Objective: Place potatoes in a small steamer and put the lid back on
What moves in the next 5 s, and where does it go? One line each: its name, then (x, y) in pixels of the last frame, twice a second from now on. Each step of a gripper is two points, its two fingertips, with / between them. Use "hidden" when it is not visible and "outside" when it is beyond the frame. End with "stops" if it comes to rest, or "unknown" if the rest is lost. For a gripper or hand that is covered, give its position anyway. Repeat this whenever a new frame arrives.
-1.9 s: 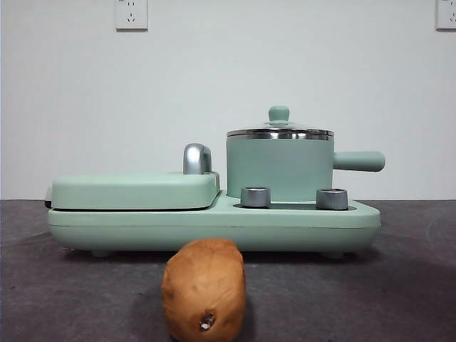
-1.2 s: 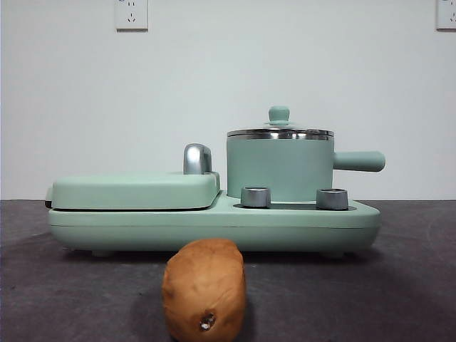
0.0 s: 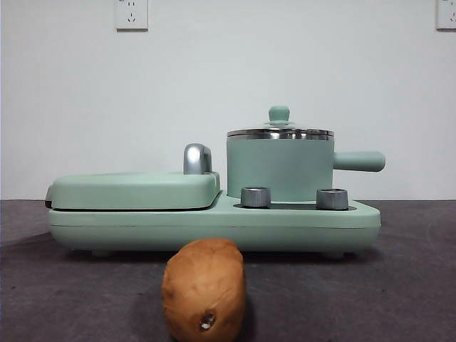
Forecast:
glass lid with green knob: (280, 123) (280, 123) (280, 123) (280, 123) (280, 123) (280, 123) (280, 123) (280, 123) (280, 123) (280, 119) (274, 92)
left gripper: outside (80, 18)/(114, 0) (129, 26)/(170, 0) (208, 47)/(257, 6) (248, 79)/(301, 47) (260, 109)/(313, 94) (264, 120)/(306, 111) (268, 119)/(299, 113) (270, 120)/(291, 118) (270, 114)/(291, 112) (263, 83)/(285, 79)

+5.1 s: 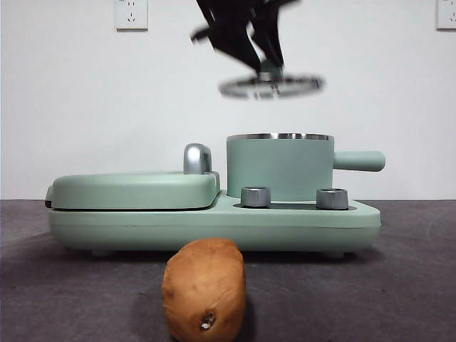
glass lid with green knob: (271, 82) (220, 33) (162, 20) (128, 22) (119, 24) (119, 24) (119, 24) (122, 24) (123, 26) (138, 23) (187, 22)
brown potato: (204, 291) (204, 291) (204, 291) (204, 291) (223, 245) (278, 88) (294, 99) (287, 138) hidden hidden hidden
left gripper: (261, 71)/(282, 67) (210, 18)/(231, 15) (153, 3)/(174, 3) (120, 6)/(141, 7) (112, 8)/(133, 9) (112, 9)/(133, 10) (112, 9)/(133, 10) (115, 9)/(137, 10) (115, 9)/(137, 10) (130, 6)/(152, 8) (177, 7)/(200, 6)
right gripper: outside (375, 2)/(420, 17) (238, 88)/(314, 124) (150, 222)/(253, 236) (175, 259)/(256, 242) (252, 101)/(293, 102) (273, 108)/(308, 110) (268, 147)/(298, 144) (261, 114)/(297, 118) (300, 28)/(341, 34) outside

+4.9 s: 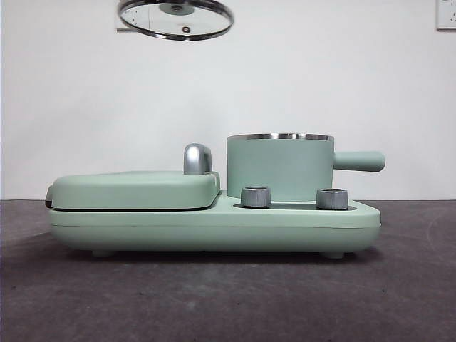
glass lid with green knob: (176, 16) (264, 68) (279, 116) (279, 122) (279, 121) (280, 120) (281, 118) (281, 119) (283, 119) (280, 122) (280, 123)
left gripper: (167, 0)/(189, 0) (252, 56)/(275, 53) (269, 110)/(290, 107) (268, 119)/(290, 118) (269, 118)/(291, 117) (270, 115)/(291, 113) (270, 113)/(292, 111) (270, 113)/(292, 111) (271, 114)/(293, 112) (266, 116)/(290, 113) (232, 77)/(279, 64)

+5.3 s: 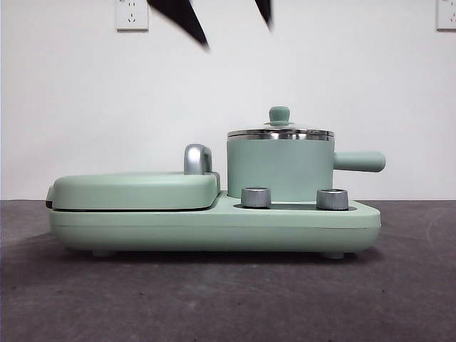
left gripper: (209, 51)/(271, 31) (14, 9)/(46, 0) outside outside outside outside outside outside outside outside outside

